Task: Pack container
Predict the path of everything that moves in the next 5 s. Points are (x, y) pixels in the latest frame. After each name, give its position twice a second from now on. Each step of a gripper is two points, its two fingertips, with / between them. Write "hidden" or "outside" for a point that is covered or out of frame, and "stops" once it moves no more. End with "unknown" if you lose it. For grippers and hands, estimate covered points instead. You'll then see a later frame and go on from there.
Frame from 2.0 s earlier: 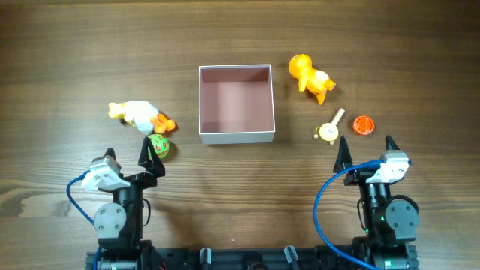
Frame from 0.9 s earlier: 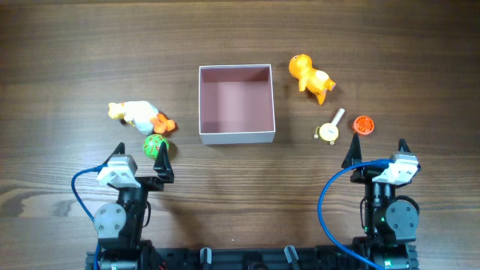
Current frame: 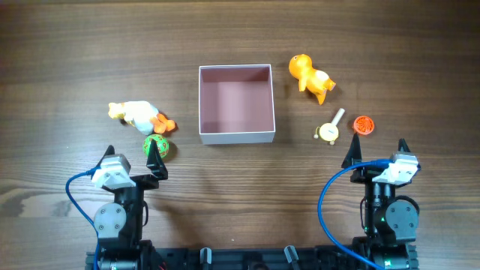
robot's right gripper: (357, 135)/(399, 140) (357, 135)/(399, 140) (357, 135)/(399, 140) (357, 135)/(399, 140) (359, 133)/(400, 139) (376, 59)/(430, 59) (333, 44)/(374, 43) (317, 55)/(349, 45) (305, 78)/(330, 68) stops

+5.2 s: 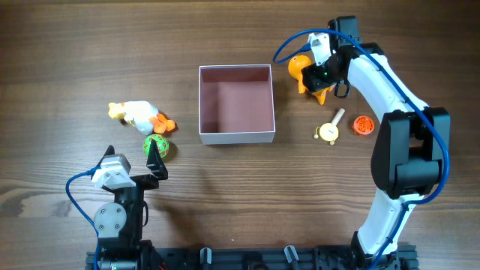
orange toy dinosaur: (312, 79) (311, 81) (286, 33) (242, 79) (248, 94) (253, 87) (252, 92) (256, 99) stops
robot's right gripper: (305, 82)/(326, 74) (316, 81)/(317, 81) (292, 31)/(294, 31) (246, 87)/(248, 87) (249, 97)/(251, 97) (255, 87)/(257, 87) (254, 94)/(256, 94) (246, 94)/(262, 94) (255, 80)/(272, 79) (369, 71)/(392, 79) (380, 102)/(399, 116)

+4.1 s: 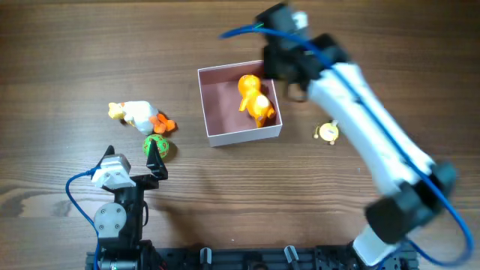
robot's right gripper: (269, 65)/(287, 65) (384, 78)/(408, 89) (373, 106)/(393, 121) (357, 121)/(377, 137) (355, 114)/(375, 129) (353, 118)/(372, 132) (355, 115)/(373, 129) (357, 120)/(376, 134) (356, 119)/(376, 134) (357, 122)/(374, 135) (359, 117)/(376, 129)

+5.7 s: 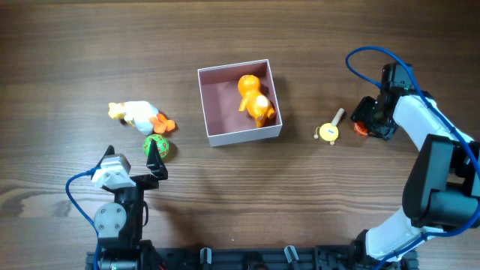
orange plastic wheel: (364, 127) (364, 127) (364, 127) (364, 127) (364, 123) (365, 107) hidden hidden hidden (233, 124) (235, 124)
robot's right gripper: (357, 118)/(376, 130) (357, 118)/(376, 130) (357, 117)/(376, 129) (357, 121)/(374, 132) (358, 122)/(373, 131) (350, 97)/(366, 104) (279, 80)/(298, 80) (225, 110)/(243, 104) (226, 126)/(243, 120) (224, 126)/(243, 119) (240, 99)/(262, 95)

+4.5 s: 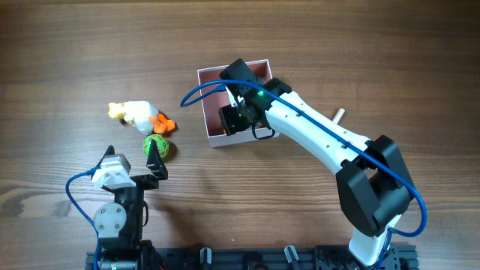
robot's right gripper: (224, 126)/(243, 119) (240, 99)/(262, 95) (350, 83)/(371, 94) (332, 113)/(348, 124) (331, 114)/(342, 122) (334, 124)/(341, 128) (335, 117)/(341, 120) (334, 112)/(343, 116) (333, 108)/(342, 112) (332, 113)/(341, 117) (336, 116)/(340, 117)

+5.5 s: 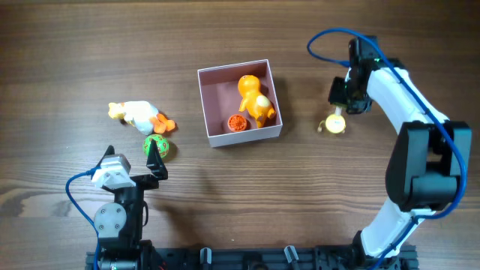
yellow rattle drum with wooden handle: (335, 119) (298, 84) (248, 83) (222, 113) (218, 120) stops
robot's left gripper: (113, 147)/(152, 141) (113, 147)/(152, 141) (113, 147)/(152, 141) (113, 147)/(152, 141) (113, 147)/(152, 141) (113, 147)/(152, 141) (113, 147)/(152, 141) (99, 141)/(141, 134) (81, 59)/(127, 48) (109, 56)/(149, 44) (138, 110)/(162, 85)
robot's right gripper: (338, 103)/(342, 104) (295, 61)/(299, 60) (232, 57)/(236, 53) (222, 87)/(224, 81) (273, 50)/(297, 38) (373, 39)/(416, 41) (377, 39)/(421, 42) stops

